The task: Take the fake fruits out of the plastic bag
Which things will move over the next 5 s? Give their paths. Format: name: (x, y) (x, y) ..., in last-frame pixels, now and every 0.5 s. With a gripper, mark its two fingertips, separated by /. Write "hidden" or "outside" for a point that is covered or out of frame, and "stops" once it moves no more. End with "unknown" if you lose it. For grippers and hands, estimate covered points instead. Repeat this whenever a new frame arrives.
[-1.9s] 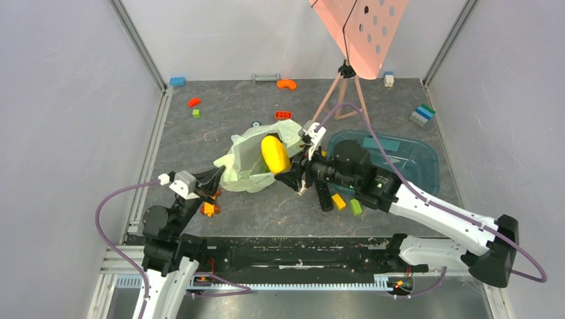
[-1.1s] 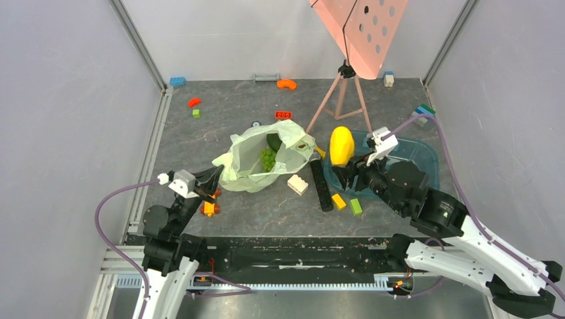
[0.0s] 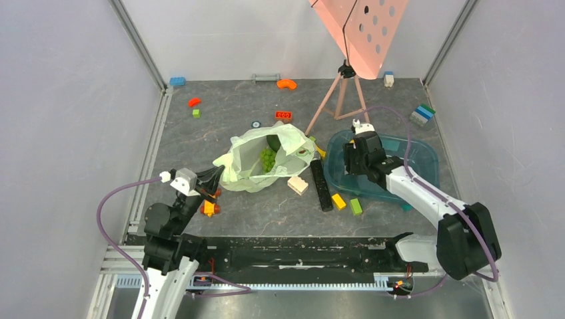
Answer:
yellow fake mango: (351, 153) (344, 162) (341, 164) stops
robot's left gripper: (223, 164)/(223, 164) (223, 164)/(223, 164) (223, 164)/(223, 164) (223, 164)/(223, 164) (223, 164)/(223, 164) (223, 164)/(223, 164) (223, 165)/(223, 165) (226, 166)/(226, 166) (230, 171)/(230, 171) (237, 177)/(237, 177) (238, 178)/(238, 178)
robot's right gripper: (347, 166)/(361, 164) (339, 171)/(354, 169) (335, 173)/(356, 170) (339, 164)/(362, 160) (332, 165)/(354, 157) (292, 142)/(311, 128) (255, 168)/(265, 157) (255, 166)/(264, 159) (265, 199)/(273, 191) (273, 203)/(282, 195) (255, 170)/(266, 163)

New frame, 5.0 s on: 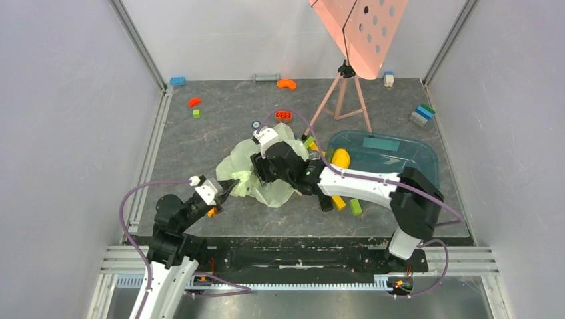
robot's left gripper: (239, 178)/(239, 178) (240, 177)/(240, 177) (222, 165)/(243, 181) (197, 147)/(222, 152) (196, 153)/(221, 145) (209, 149)/(233, 143) (229, 121)/(251, 121) (256, 125)/(277, 129) (286, 150)/(290, 153) (293, 159)/(293, 159) (275, 166)/(275, 166)
robot's right gripper: (255, 170)/(266, 163) (260, 161)/(271, 155) (267, 171)/(277, 164) (264, 168)/(274, 162) (265, 163)/(275, 156) (266, 162)/(276, 155) (266, 154)/(277, 148) (271, 140)/(281, 134) (264, 138)/(273, 131) (264, 138)/(272, 132) (275, 138)/(285, 133)

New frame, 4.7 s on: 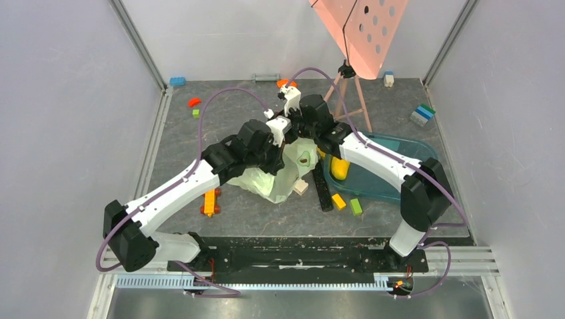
pale green plastic bag: (271, 167) (275, 163) (278, 160) (278, 163) (277, 164) (277, 162) (276, 162) (277, 167) (264, 164) (261, 157) (263, 149)
robot's left gripper: (284, 165)/(284, 165) (266, 167)/(266, 167) (262, 168)/(262, 168) (264, 165)/(264, 165) (265, 164)/(265, 164) (265, 165)/(265, 165) (263, 168)/(263, 168) (271, 170)/(271, 170) (273, 169)/(275, 170) (279, 154)/(282, 154) (282, 134)/(286, 134)
robot's right gripper: (266, 136)/(275, 130) (283, 143)/(294, 138) (284, 148)/(293, 139) (285, 157)/(296, 136) (287, 150)/(306, 132) (303, 146)/(306, 144) (297, 150)/(297, 150) (305, 174)/(306, 174) (286, 151)/(286, 151) (277, 149)/(278, 149) (282, 146)/(283, 146)

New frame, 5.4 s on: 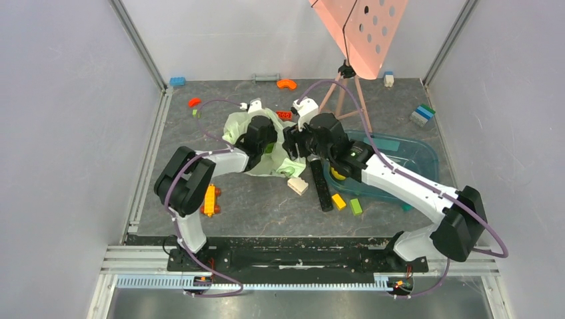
pale green plastic bag: (265, 144) (262, 142) (253, 146) (248, 162) (249, 191) (245, 164) (250, 159) (253, 159) (252, 160) (255, 165) (260, 172)
green fake grapes: (267, 148) (266, 147) (266, 150) hidden hidden hidden (258, 165) (258, 165) hidden (256, 167) hidden
robot's left gripper: (278, 127)/(283, 125) (279, 128)/(283, 127) (266, 135)/(269, 134) (247, 122)/(250, 122) (248, 147)/(250, 147) (244, 139)/(246, 138) (249, 151)/(251, 150) (250, 152)/(251, 152) (248, 152)/(248, 152) (242, 169)/(242, 169) (241, 168)/(241, 168)
robot's right gripper: (283, 145)/(299, 135) (279, 145)/(295, 134) (275, 139)/(275, 139) (241, 128)/(241, 128) (265, 160)/(265, 160) (249, 125)/(250, 125) (275, 146)/(296, 130) (244, 137)/(248, 130) (250, 167)/(251, 165) (286, 188)/(286, 188) (292, 196)/(292, 196)

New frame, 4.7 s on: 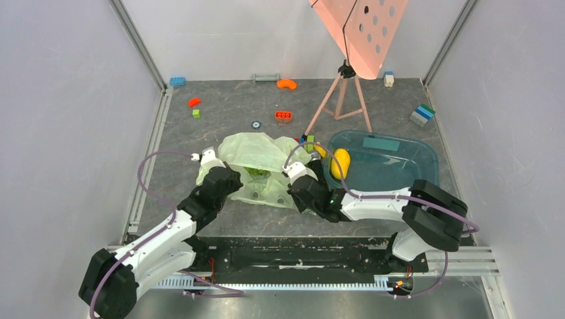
pale green plastic bag: (258, 171) (262, 172) (264, 173) (264, 174) (264, 171) (264, 170) (269, 173) (273, 174) stops
green fake grapes: (257, 170) hidden hidden (256, 171) (254, 169) (258, 168) (270, 171) stops
robot's left gripper: (238, 173)/(238, 173) (249, 168)/(249, 168) (252, 175)/(252, 175) (251, 175)/(251, 175) (250, 174)/(250, 174) (250, 176)/(250, 176) (251, 177)/(251, 177) (263, 180)/(263, 180) (272, 188)/(272, 188) stops
robot's right gripper: (295, 197)/(296, 197) (293, 205)/(294, 205) (277, 195)/(279, 193) (261, 189)/(261, 189) (258, 169)/(258, 169) (281, 164)/(281, 164) (301, 174)/(301, 174) (292, 172)/(297, 170) (282, 169)/(288, 166) (276, 163)/(286, 156) (282, 165)/(288, 156)

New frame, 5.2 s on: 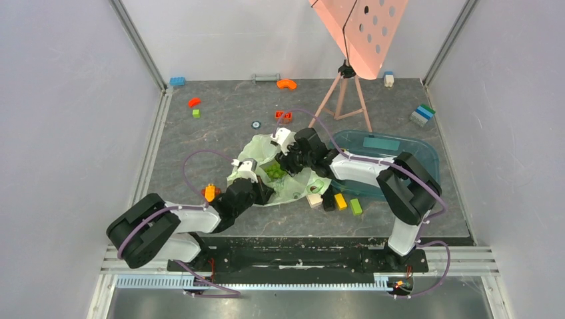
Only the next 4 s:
robot's right gripper: (281, 167)/(287, 158) (281, 165)/(285, 158) (282, 162)/(282, 161) (286, 170)/(286, 168) (290, 192)/(293, 184) (290, 175)/(293, 170) (291, 180)/(295, 173) stops

